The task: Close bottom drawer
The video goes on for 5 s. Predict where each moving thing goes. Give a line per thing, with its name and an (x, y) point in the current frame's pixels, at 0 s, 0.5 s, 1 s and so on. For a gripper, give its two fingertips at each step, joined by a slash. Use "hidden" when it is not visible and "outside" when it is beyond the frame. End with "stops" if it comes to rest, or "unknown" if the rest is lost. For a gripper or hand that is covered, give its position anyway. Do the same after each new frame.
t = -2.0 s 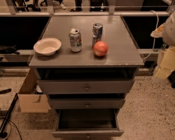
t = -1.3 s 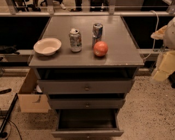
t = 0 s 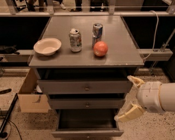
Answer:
white gripper with yellow fingers: (128, 77)/(115, 118) (125, 88)/(108, 123) (123, 99)/(104, 130) (124, 105)/(106, 135) (127, 107)/(109, 136) (119, 110)/(104, 139) (116, 112)/(104, 138) (115, 113)/(105, 138) (113, 119)/(106, 137) (111, 125)/(106, 135) (109, 128)/(106, 134)

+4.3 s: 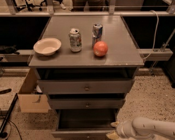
white gripper with yellow fingers: (111, 124)/(106, 135) (110, 127)/(106, 134) (108, 130)/(106, 134) (107, 132)/(106, 134) (106, 133)/(105, 135) (106, 135)/(105, 137) (106, 137)/(105, 139) (106, 138)/(105, 139) (105, 136)/(105, 139) (105, 133)/(105, 139) (105, 130)/(103, 139)

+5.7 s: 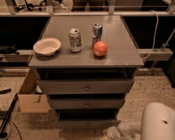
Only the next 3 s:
gray drawer with round knob: (87, 119) (87, 119) (87, 119) (87, 119) (87, 119) (87, 117) (87, 114)
white gripper with yellow fingers: (104, 131)/(101, 139) (102, 132)/(101, 134) (103, 127)/(102, 129) (103, 127)/(102, 128) (104, 127)/(102, 131) (105, 122)/(99, 135) (106, 115)/(98, 134)

